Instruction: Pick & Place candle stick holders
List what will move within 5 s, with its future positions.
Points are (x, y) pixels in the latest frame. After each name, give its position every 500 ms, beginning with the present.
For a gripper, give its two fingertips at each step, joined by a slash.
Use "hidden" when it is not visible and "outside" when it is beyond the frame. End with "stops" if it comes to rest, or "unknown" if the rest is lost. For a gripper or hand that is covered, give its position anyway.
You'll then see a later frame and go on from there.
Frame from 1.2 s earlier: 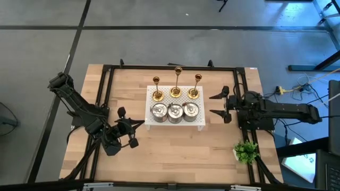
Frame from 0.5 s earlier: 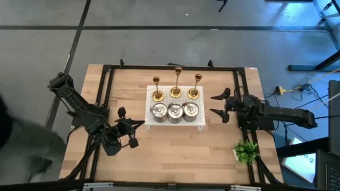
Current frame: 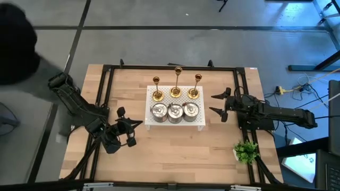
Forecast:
robot's left gripper: (143, 122)/(143, 122) (142, 132)/(142, 132) (143, 118)/(143, 118) (141, 115)/(141, 115) (139, 114)/(139, 114) (138, 113)/(138, 113) (138, 112)/(138, 112) stops

